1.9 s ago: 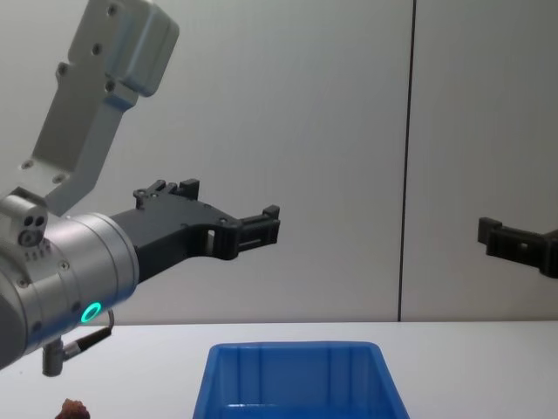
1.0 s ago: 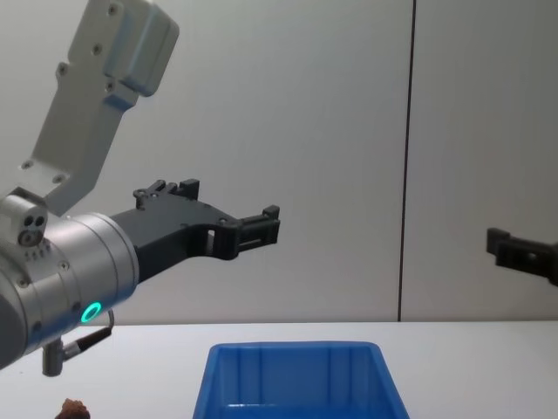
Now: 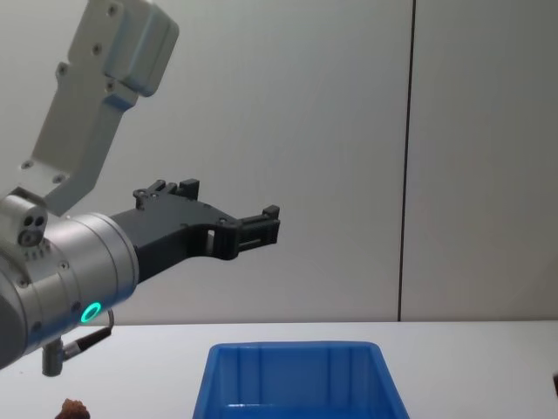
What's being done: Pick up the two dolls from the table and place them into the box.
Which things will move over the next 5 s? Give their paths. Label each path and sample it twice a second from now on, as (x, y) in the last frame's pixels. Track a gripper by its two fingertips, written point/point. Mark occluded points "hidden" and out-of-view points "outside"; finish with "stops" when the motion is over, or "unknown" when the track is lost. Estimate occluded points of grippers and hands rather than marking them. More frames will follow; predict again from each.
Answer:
blue toy figure: hidden hidden hidden hidden (556, 379) (517, 345) (424, 352) hidden hidden hidden hidden
robot's right gripper: outside outside outside outside outside (503, 365)/(522, 355) (398, 365)/(411, 356) (322, 404)/(353, 379) (323, 397)/(380, 356) (397, 396)/(458, 359) outside/(525, 388)

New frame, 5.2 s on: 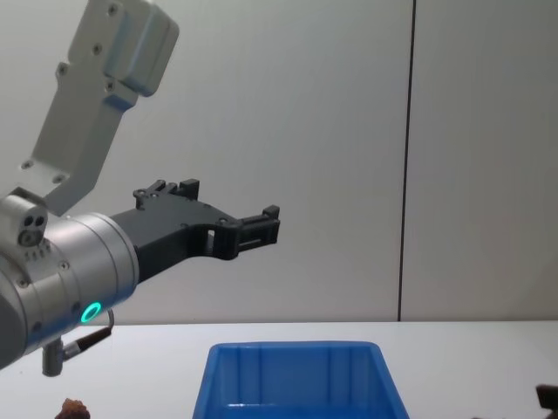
pink toy pig: hidden hidden hidden (486, 416) (474, 384) (420, 359) (322, 407) (326, 417) (331, 417) stops
robot's left gripper: (196, 190)/(270, 216) (196, 190)/(270, 216) (196, 190)/(270, 216) (196, 190)/(270, 216) (196, 190)/(270, 216) (196, 190)/(270, 216) (196, 190)/(270, 216) (196, 190)/(270, 216) (196, 190)/(270, 216) (196, 190)/(270, 217) (163, 217)/(241, 242)
robot's right gripper: outside/(540, 405) outside outside outside outside/(517, 417) (436, 352)/(456, 340) (341, 356)/(371, 336) (311, 369)/(366, 335) (372, 372)/(428, 337) (433, 374)/(488, 340) (453, 373)/(507, 339)

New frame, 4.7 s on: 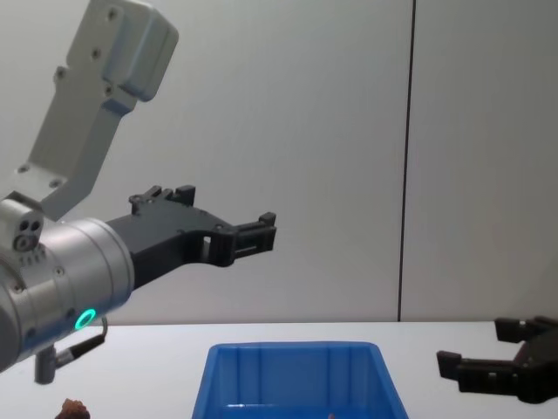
brown toy animal: (72, 413) (72, 413) (72, 413) (72, 413) (72, 413) (72, 413) (73, 411) (78, 404) (127, 356) (210, 328) (263, 354)
robot's left gripper: (191, 196)/(266, 223) (136, 242)/(219, 265) (67, 323)/(163, 337) (27, 390)/(125, 399) outside outside outside outside (105, 367)/(131, 378) (202, 309)/(226, 323) (262, 293)/(307, 320)
robot's right gripper: (444, 374)/(498, 339) (456, 372)/(510, 338) (460, 372)/(513, 338) stops

